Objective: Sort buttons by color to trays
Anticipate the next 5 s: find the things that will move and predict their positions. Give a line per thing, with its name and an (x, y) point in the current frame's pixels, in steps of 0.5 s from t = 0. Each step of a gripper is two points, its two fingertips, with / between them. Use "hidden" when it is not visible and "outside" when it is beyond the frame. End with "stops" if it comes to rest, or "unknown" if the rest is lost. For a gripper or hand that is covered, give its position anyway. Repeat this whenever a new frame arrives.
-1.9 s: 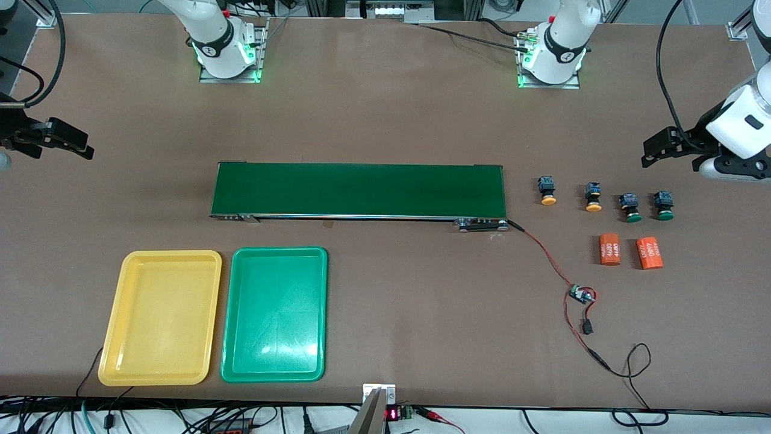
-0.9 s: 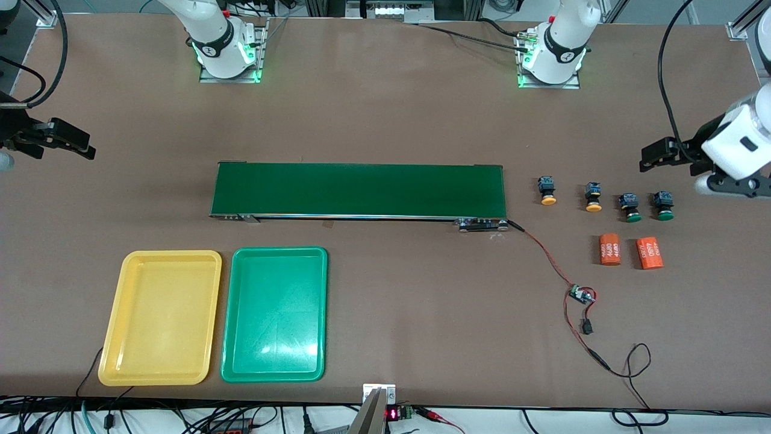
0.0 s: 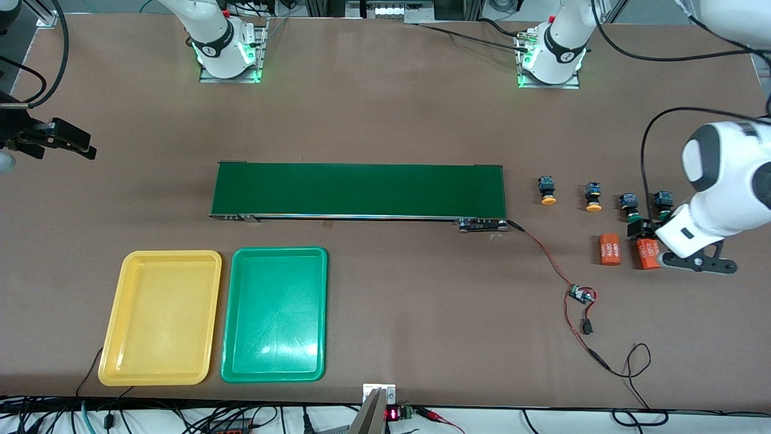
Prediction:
orange cylinder: (610, 248) (610, 248) (609, 248) (607, 250) (581, 235) (538, 211) (494, 192) (469, 187) (463, 187) (455, 188) (448, 189)
robot's left gripper: (633, 238)/(674, 243) (601, 251)/(637, 256) (592, 250)/(622, 254) (597, 254)/(614, 257) (576, 238)/(593, 244) (530, 195)/(545, 206) (489, 180)/(494, 196) (465, 182)/(467, 200) (477, 168)/(481, 200) (523, 172)/(548, 197) (565, 178)/(599, 186)

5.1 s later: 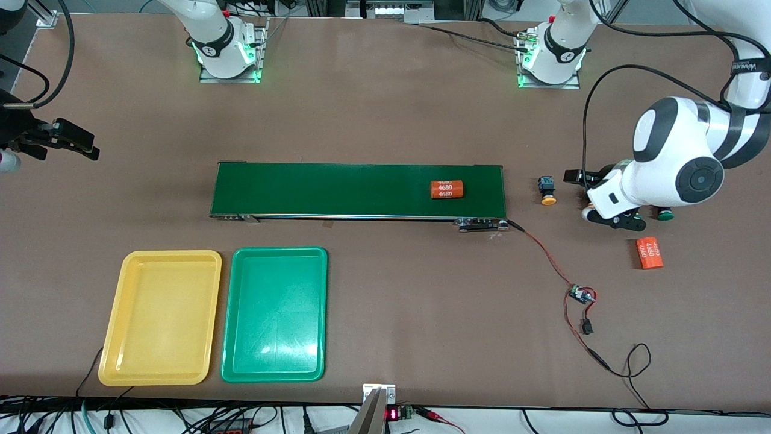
orange cylinder: (447, 189) (440, 189) (432, 189) (425, 189) (419, 189) (412, 189) (405, 189) (398, 189) (391, 189) (385, 188) (378, 188)
yellow push button: (547, 190) (547, 190) (547, 190) (547, 190) (531, 185) (477, 181) (473, 184) (470, 184) (463, 184) (457, 184) (450, 184)
robot's left gripper: (568, 179)/(602, 186) (544, 186)/(575, 188) (528, 184)/(556, 186) (540, 185)/(552, 186) (527, 177)/(542, 179) (475, 175)/(488, 178) (468, 178)/(493, 180) (515, 190)/(551, 187) (586, 196)/(623, 196) (581, 194)/(612, 197) (577, 192)/(603, 196)
robot's right gripper: (47, 155)/(95, 156) (47, 155)/(95, 156) (47, 155)/(95, 156) (47, 155)/(95, 156) (47, 155)/(95, 156) (47, 156)/(95, 156) (48, 157)/(96, 157) (47, 156)/(95, 157) (62, 166)/(108, 167) (105, 176)/(147, 173) (225, 197)/(264, 190)

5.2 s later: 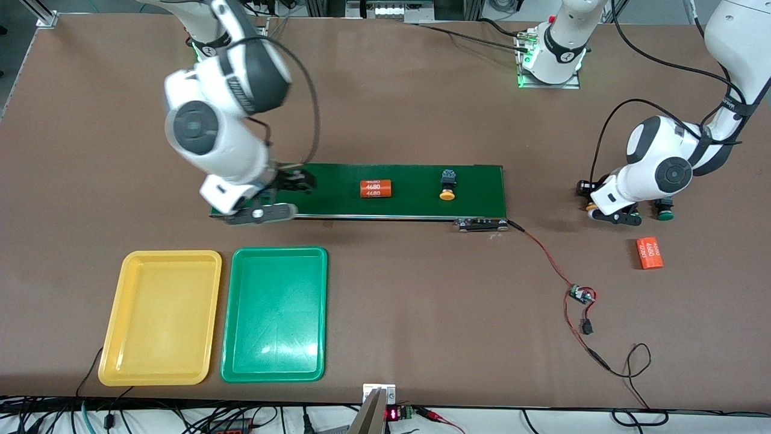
orange cylinder: (376, 188) hidden hidden (355, 188) (348, 188) (341, 188) (334, 188) (327, 188) (320, 188) (313, 188) (306, 188)
yellow push button: (448, 184) (442, 184) (435, 184) (427, 184) (420, 184) (414, 184) (407, 184) (400, 184) (394, 184) (387, 184) hidden
yellow push button: (593, 197) (580, 194) (562, 192) (519, 194) (477, 187) (466, 189) (460, 189) (454, 189) (447, 189) (440, 189) (433, 189)
robot's left gripper: (579, 191)/(597, 194) (591, 190)/(602, 192) (560, 187)/(571, 191) (505, 188)/(516, 192) (474, 183)/(484, 187) (465, 183)/(485, 189) (513, 190)/(549, 194) (587, 208)/(623, 204) (633, 228)/(670, 232) (638, 248)/(671, 252) (633, 247)/(653, 250)
robot's right gripper: (266, 197)/(304, 192) (343, 189)/(378, 187) (370, 185)/(405, 184) (368, 188)/(403, 187) (363, 192)/(398, 192) (361, 193)/(396, 193) (357, 190)/(392, 191) (369, 176)/(402, 177) (367, 182)/(400, 184) (371, 186)/(392, 187) (370, 194)/(384, 195)

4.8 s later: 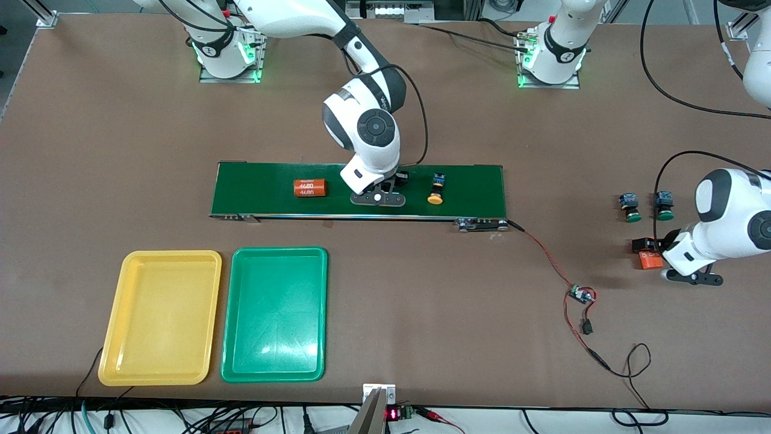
orange cylinder: (310, 188) (302, 188) (296, 187) (289, 187) (282, 187) (275, 187) (268, 187) (261, 187) (255, 187) (248, 187) (242, 187)
orange cylinder: (649, 252) (641, 252) (618, 237) hidden (476, 198) (467, 192) (460, 187) (453, 181) (448, 186) (443, 190) (436, 186)
yellow push button: (384, 184) hidden (260, 255) (216, 268) (160, 274) (158, 291) stops
yellow push button: (436, 189) (430, 189) (423, 188) (416, 188) (409, 188) (402, 188) (395, 188) (388, 188) (382, 188) (374, 188) (368, 188)
robot's left gripper: (634, 248)/(665, 252) (630, 246)/(647, 248) (607, 225)/(625, 232) (528, 199)/(540, 214) (482, 185)/(488, 202) (475, 183)/(479, 203) (486, 183)/(495, 216) (515, 187)/(539, 216) (560, 206)/(595, 225) (605, 216)/(645, 223) (630, 217)/(669, 215)
robot's right gripper: (374, 187)/(388, 188) (351, 210)/(366, 213) (254, 255)/(270, 259) (212, 267)/(228, 268) (153, 274)/(169, 274) (152, 297)/(167, 296) (140, 296)/(176, 293) (198, 263)/(235, 260) (273, 220)/(310, 223) (330, 185)/(365, 190) (345, 181)/(378, 188)

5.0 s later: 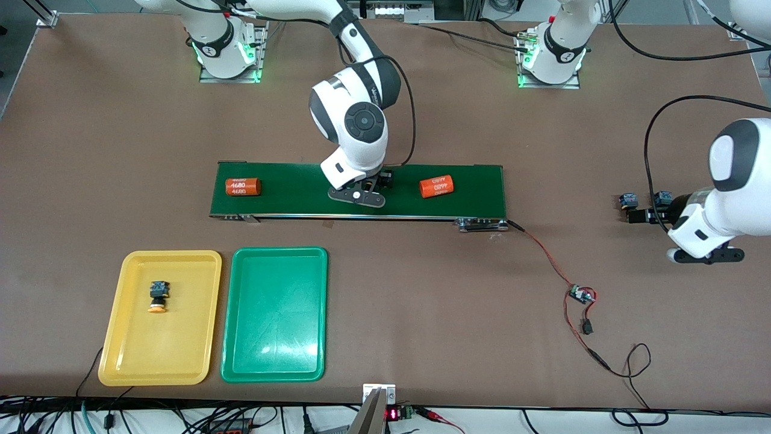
orange cylinder: (242, 187) (236, 187) (230, 187) hidden hidden hidden hidden hidden (198, 196) stops
orange cylinder: (436, 186) (430, 187) (424, 187) (417, 186) (411, 186) (404, 186) (397, 186) (391, 186) (385, 186) (378, 186) (372, 186)
yellow push button: (369, 188) (364, 188) (358, 190) (304, 225) (250, 260) (205, 277) (193, 289) (193, 296) stops
green push button: (630, 207) (630, 207) (630, 207) (623, 206) (616, 204) (560, 203) (489, 195) (469, 196) (460, 197) (453, 197) (446, 197)
robot's left gripper: (631, 218)/(670, 216) (621, 201)/(655, 197) (611, 201)/(642, 200) (610, 201)/(632, 201) (607, 196)/(621, 198) (552, 193)/(566, 197) (478, 186)/(491, 190) (460, 181)/(485, 188) (525, 189)/(560, 193) (604, 202)/(642, 201) (648, 203)/(683, 207)
robot's right gripper: (345, 181)/(377, 187) (348, 187)/(373, 193) (355, 192)/(366, 195) (314, 230)/(325, 234) (242, 265)/(254, 267) (195, 282)/(208, 282) (177, 294)/(190, 293) (179, 301)/(199, 299) (176, 299)/(212, 295) (184, 275)/(223, 272) (215, 251)/(255, 250)

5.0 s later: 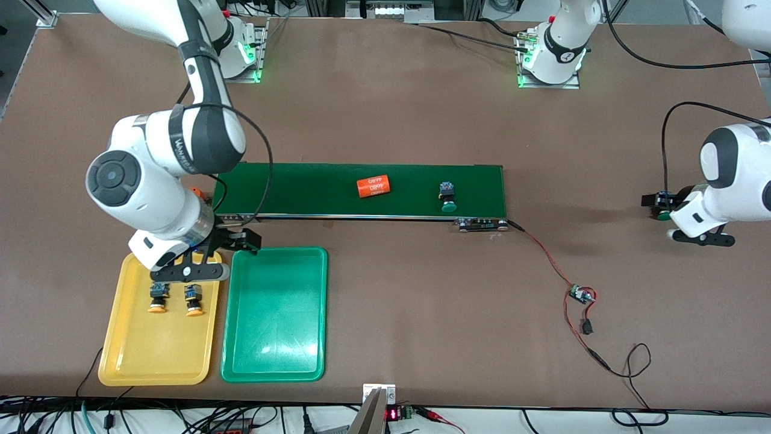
orange cylinder: (372, 186) (366, 186) (359, 186) (353, 186) (345, 186) (339, 186) (332, 186) (325, 186) (318, 186) (312, 186) (305, 186)
green push button: (447, 197) (441, 197) (433, 197) (426, 197) (420, 197) (413, 197) (407, 197) (399, 197) (392, 197) (386, 197) (379, 197)
green push button: (664, 205) (664, 205) (658, 204) (645, 203) (588, 205) (504, 197) (478, 194) (467, 194) (460, 194) (453, 194) (447, 194)
robot's left gripper: (646, 203)/(681, 207) (645, 201)/(677, 204) (646, 199)/(664, 202) (640, 196)/(654, 199) (585, 197)/(598, 202) (499, 188)/(512, 193) (468, 184)/(483, 188) (492, 183)/(527, 188) (588, 182)/(629, 184) (635, 163)/(685, 164) (647, 147)/(698, 148)
robot's right gripper: (213, 252)/(253, 251) (212, 243)/(252, 244) (190, 216)/(232, 216) (196, 211)/(238, 212) (195, 203)/(234, 204) (212, 192)/(251, 191) (222, 182)/(260, 183) (249, 171)/(286, 174) (270, 170)/(306, 175) (287, 170)/(322, 175) (301, 171)/(336, 176)

